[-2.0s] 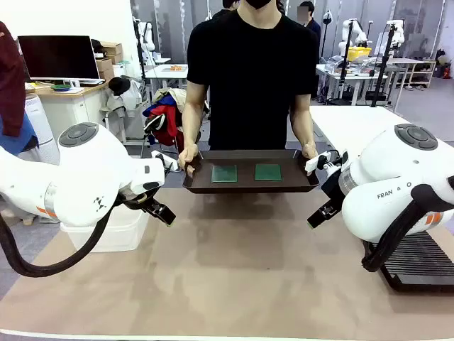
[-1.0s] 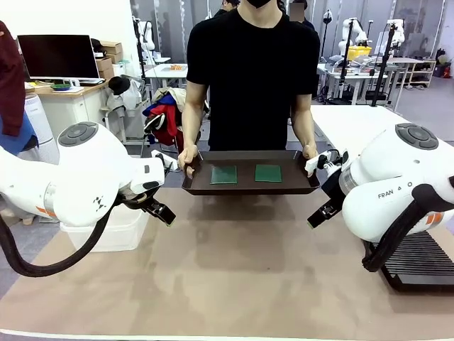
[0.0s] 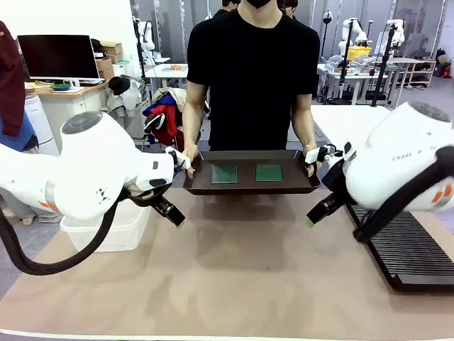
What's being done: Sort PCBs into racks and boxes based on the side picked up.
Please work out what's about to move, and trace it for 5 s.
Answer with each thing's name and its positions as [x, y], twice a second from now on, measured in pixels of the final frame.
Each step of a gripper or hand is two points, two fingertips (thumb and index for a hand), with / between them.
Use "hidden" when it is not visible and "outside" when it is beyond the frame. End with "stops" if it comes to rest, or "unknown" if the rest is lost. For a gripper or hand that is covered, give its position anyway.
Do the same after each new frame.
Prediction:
hand on the left: [189, 162]/[182, 170] [189, 161]/[182, 169] [189, 161]/[182, 168] [189, 161]/[182, 169] [189, 161]/[183, 169] [189, 162]/[183, 170] [189, 163]/[182, 170] [189, 163]/[182, 170] [204, 159]/[189, 166] [227, 157]/[201, 165] [229, 160]/[208, 166]
hand on the right: [313, 159]/[319, 168] [314, 159]/[319, 167] [314, 158]/[319, 167] [314, 159]/[319, 167] [314, 159]/[320, 168] [314, 160]/[320, 168] [314, 161]/[320, 169] [307, 165]/[320, 168] stops
robot's left gripper: [182, 225]/[162, 208] [170, 206]/[154, 186] [158, 170]/[142, 152] [159, 173]/[143, 154] [156, 154]/[144, 142] [158, 138]/[147, 127] stops
robot's right gripper: [329, 212]/[307, 225] [335, 180]/[317, 190] [346, 149]/[330, 157] [343, 149]/[328, 159] [358, 128]/[348, 140] [369, 116]/[359, 125] stops

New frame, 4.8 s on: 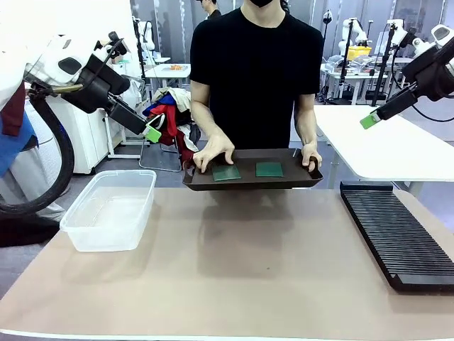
green PCB: [226, 172] [229, 164] [197, 142] [179, 125] [179, 119] [172, 129] [178, 132] [172, 132] [180, 130] stops
green PCB: [269, 169] [270, 170] [269, 166] [271, 161] [277, 155] [273, 162] [275, 160] [271, 158] [271, 159] [269, 160] [267, 161]
dark brown tray: [251, 169] [253, 170] [251, 167] [253, 161] [258, 156] [255, 163] [258, 162] [253, 158] [253, 158] [252, 159] [249, 161]
hand on the left: [231, 163]/[203, 171] [226, 157]/[215, 158] [196, 134]/[183, 138] [180, 117]/[166, 122] [183, 112]/[170, 117] [174, 121]/[160, 125] [180, 124]/[169, 129] [175, 124]/[164, 127] [183, 122]/[170, 126] stops
hand on the right: [305, 165]/[320, 166] [306, 166]/[321, 167] [306, 160]/[322, 161] [309, 154]/[325, 154] [314, 149]/[330, 149] [311, 155]/[327, 155] [312, 153]/[328, 153] [309, 152]/[325, 153] [308, 153]/[325, 154] [306, 155]/[323, 156] [304, 156]/[320, 157]
robot's left gripper: [158, 138]/[146, 125] [158, 138]/[146, 125] [158, 138]/[146, 125] [158, 138]/[146, 125] [158, 138]/[146, 125] [158, 138]/[146, 125] [158, 138]/[146, 125] [158, 138]/[146, 125] [158, 138]/[146, 125] [158, 138]/[146, 125] [151, 127]/[138, 128]

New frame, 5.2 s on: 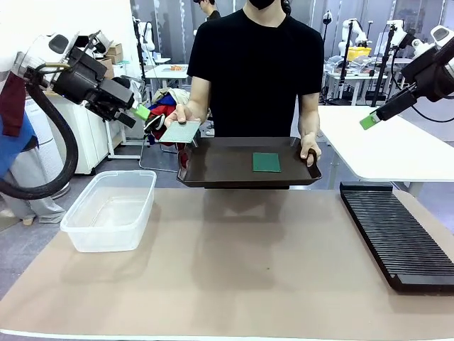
green PCB: [180, 131] [177, 131] [173, 131] [169, 131] [165, 130] [164, 128] [162, 128] [162, 128] [162, 128] [162, 129] [157, 131]
hand on the left: [182, 121]/[167, 126] [179, 121]/[164, 126] [176, 121]/[160, 125] [172, 120]/[157, 123] [169, 119]/[153, 121] [167, 118]/[152, 120] [167, 117]/[151, 117] [167, 114]/[152, 116] [168, 114]/[152, 116] [168, 115]/[152, 117] [169, 124]/[155, 125]
robot's left gripper: [148, 114]/[135, 123] [155, 125]/[142, 139] [158, 122]/[146, 138] [157, 112]/[151, 136] [157, 110]/[154, 136] [161, 125]/[161, 129] [162, 126]/[161, 129] [160, 127]/[160, 128] [161, 127]/[161, 127] [161, 128]/[161, 128] [153, 131]/[153, 131]

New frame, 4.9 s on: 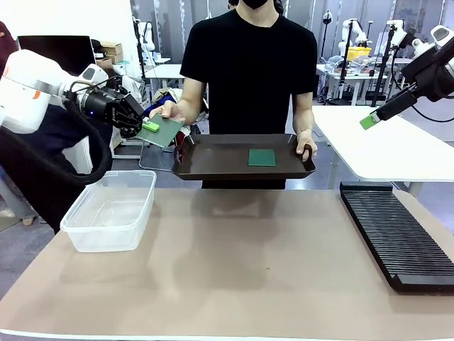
green PCB: [159, 131] [148, 131] [140, 140] [133, 148] [128, 156] [121, 177] [123, 191] [131, 205] [128, 219] [127, 224] [127, 224]
hand on the left: [165, 117]/[150, 117] [186, 152]/[172, 158] [181, 158]/[169, 162] [180, 160]/[168, 162] [182, 156]/[169, 158] [182, 157]/[168, 158] [181, 157]/[168, 158] [181, 158]/[168, 158] [181, 159]/[168, 159] [183, 159]/[170, 159] [186, 158]/[172, 159]
robot's left gripper: [156, 130]/[156, 131] [146, 131]/[146, 131] [139, 137]/[138, 138] [131, 147]/[131, 147] [125, 154]/[124, 154] [117, 175]/[116, 176] [121, 190]/[121, 190] [130, 205]/[129, 205] [131, 205]/[120, 211] [127, 186]/[105, 198] [125, 177]/[102, 186]

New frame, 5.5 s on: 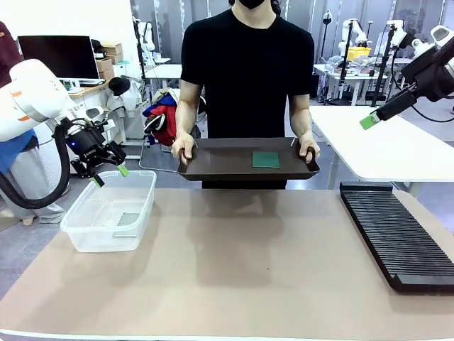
green PCB: [265, 160] [268, 159] [270, 159] [271, 159] [272, 160] [272, 161] [274, 162] [272, 161] [270, 156] [263, 156] [260, 144]
hand on the left: [188, 157]/[175, 158] [192, 157]/[179, 158] [193, 157]/[180, 158] [193, 157]/[180, 159] [194, 158]/[181, 159] [194, 158]/[182, 160] [198, 158]/[185, 160] [196, 155]/[184, 157] [194, 152]/[181, 157] [270, 155]/[258, 165] [253, 137]/[246, 140]
hand on the right: [302, 155]/[318, 156] [305, 154]/[320, 155] [306, 154]/[322, 155] [307, 155]/[323, 156] [308, 156]/[324, 157] [309, 157]/[325, 158] [282, 134]/[302, 141] [268, 143]/[299, 155] [305, 151]/[321, 153] [298, 152]/[315, 153] [298, 153]/[316, 154]
robot's left gripper: [126, 176]/[103, 185] [121, 173]/[100, 180] [106, 149]/[98, 147] [112, 116]/[113, 108] [120, 108]/[122, 100] stops

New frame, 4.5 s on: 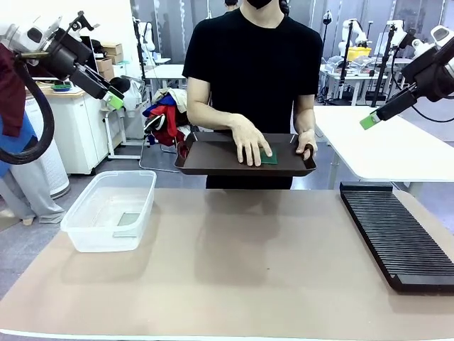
green PCB: [263, 156] [260, 144] [200, 130] [164, 122] [165, 123] [168, 122] [172, 121] [171, 121] [168, 122] stops
dark brown tray: [245, 154] [247, 158] [241, 155] [238, 155] [241, 158] [246, 157] [252, 157] [256, 156] stops
hand on the left: [270, 155]/[258, 165] [253, 137]/[246, 140] [202, 124]/[191, 126] [172, 117]/[157, 119] [173, 117]/[157, 120] [176, 116]/[161, 118] [179, 115]/[165, 116] [178, 115]/[164, 116] stops
hand on the right: [298, 152]/[315, 153] [298, 153]/[316, 154] [292, 151]/[309, 152] [289, 151]/[305, 153] [292, 155]/[309, 156] [298, 154]/[315, 155] [303, 154]/[321, 154] [307, 153]/[324, 153] stops
robot's left gripper: [121, 106]/[122, 98] [121, 106]/[122, 98] [121, 106]/[122, 98] [121, 106]/[122, 98] [121, 106]/[122, 98] [122, 106]/[122, 100] [128, 104]/[127, 118] [140, 114]/[138, 132] [141, 113]/[140, 134] [151, 103]/[153, 133] [164, 110]/[166, 132]

